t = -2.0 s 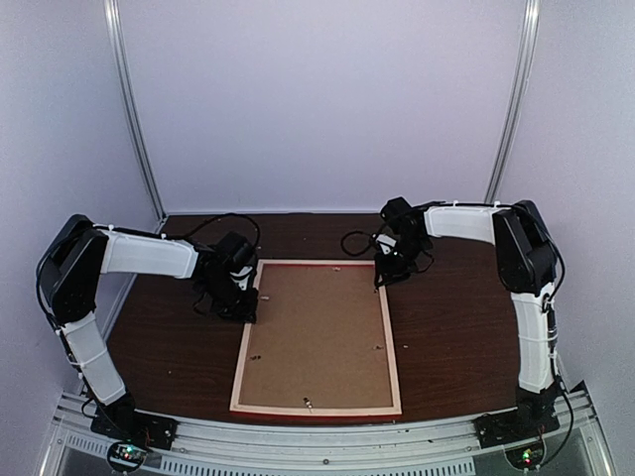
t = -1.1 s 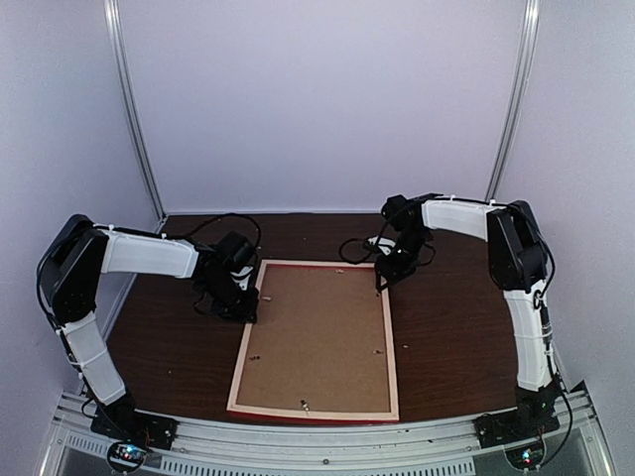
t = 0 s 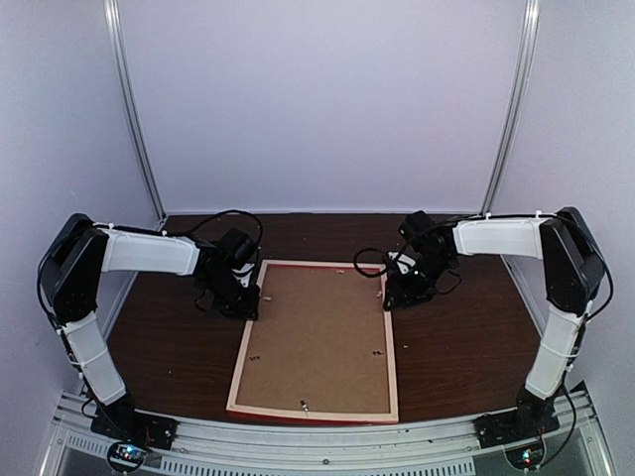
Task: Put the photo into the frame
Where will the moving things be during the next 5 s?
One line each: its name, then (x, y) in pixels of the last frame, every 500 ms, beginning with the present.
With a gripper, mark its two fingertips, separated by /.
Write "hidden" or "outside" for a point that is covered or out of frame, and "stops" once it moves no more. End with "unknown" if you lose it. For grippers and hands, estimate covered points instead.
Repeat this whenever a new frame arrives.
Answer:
robot's right gripper: (386, 308)/(403, 306) (384, 321)/(395, 319) (382, 302)/(389, 300) (384, 300)/(394, 297) (392, 314)/(409, 310) (391, 326)/(408, 322) (385, 335)/(404, 330) (380, 338)/(398, 332) (382, 341)/(404, 334) (382, 353)/(403, 345) (381, 348)/(399, 341)

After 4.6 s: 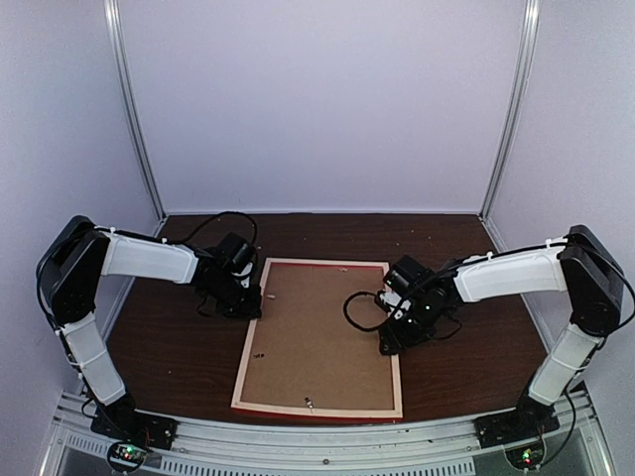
robot's right gripper: (381, 352)/(401, 344) (381, 347)/(398, 341) (385, 345)/(397, 341) (386, 344)/(398, 341) (383, 344)/(400, 340) (389, 345)/(405, 341) (394, 343)/(409, 337) (392, 344)/(409, 339) (387, 349)/(405, 345) (388, 352)/(406, 348) (389, 344)/(407, 341)

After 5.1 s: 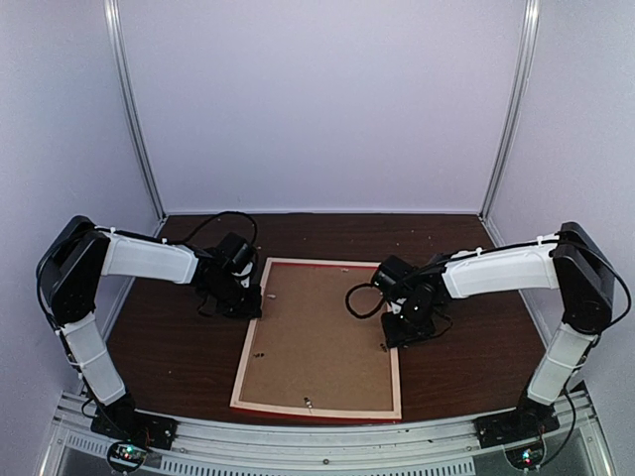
robot's right gripper: (389, 343)/(406, 340) (380, 344)/(397, 341) (379, 347)/(396, 344) (377, 351)/(396, 347) (377, 353)/(396, 348) (380, 358)/(397, 353) (384, 356)/(398, 352) (386, 356)/(398, 353) (388, 352)/(398, 349) (388, 343)/(400, 340) (390, 342)/(400, 338)

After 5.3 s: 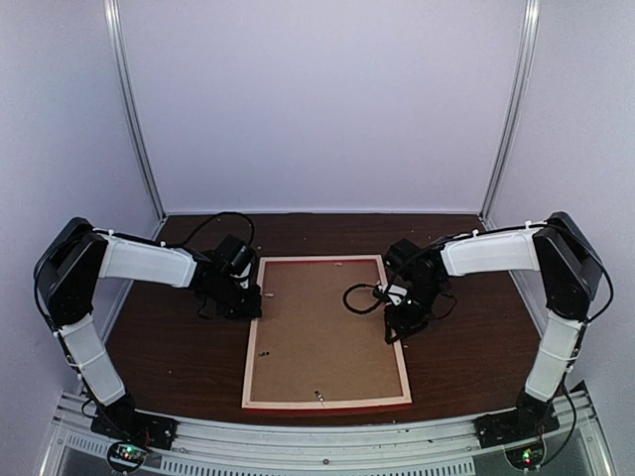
robot's right gripper: (391, 341)/(400, 337) (390, 339)/(403, 334) (388, 336)/(404, 332) (388, 351)/(406, 346) (390, 356)/(405, 350) (392, 355)/(403, 349) (396, 341)/(404, 337) (393, 337)/(407, 331) (396, 339)/(413, 333) (397, 334)/(414, 329) (393, 346)/(410, 340)

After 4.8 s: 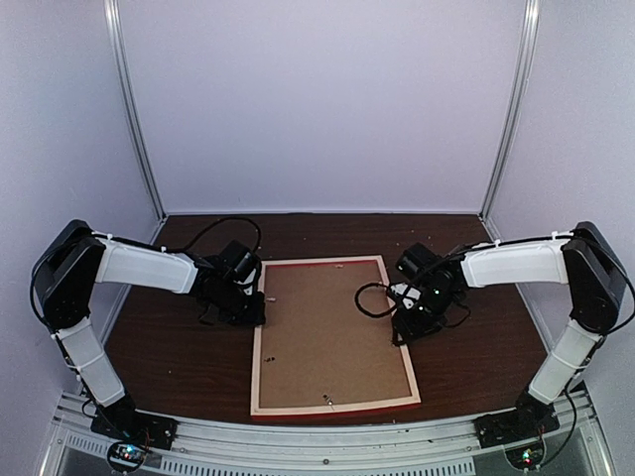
robot's left gripper: (256, 322)/(265, 322) (257, 322)/(265, 322) (257, 322)/(265, 322) (257, 322)/(265, 322) (257, 322)/(265, 322) (256, 323)/(266, 323) (255, 324)/(273, 324) (256, 335)/(281, 335) (254, 353)/(282, 358) (248, 349)/(273, 355) (254, 347)/(271, 351)
robot's right gripper: (395, 343)/(412, 337) (394, 347)/(408, 342) (396, 346)/(405, 343) (397, 344)/(406, 342) (390, 339)/(404, 336) (391, 327)/(404, 325) (391, 317)/(398, 316) (393, 315)/(399, 315) stops

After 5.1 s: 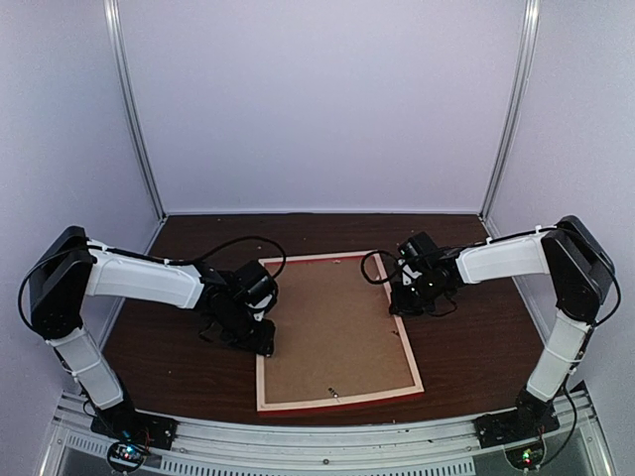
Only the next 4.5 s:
robot's left gripper: (255, 347)/(271, 351) (256, 349)/(268, 350) (257, 350)/(270, 351) (246, 329)/(272, 332) (244, 289)/(271, 291) (251, 287)/(276, 291) (253, 287)/(272, 291) (254, 282)/(267, 284) stops

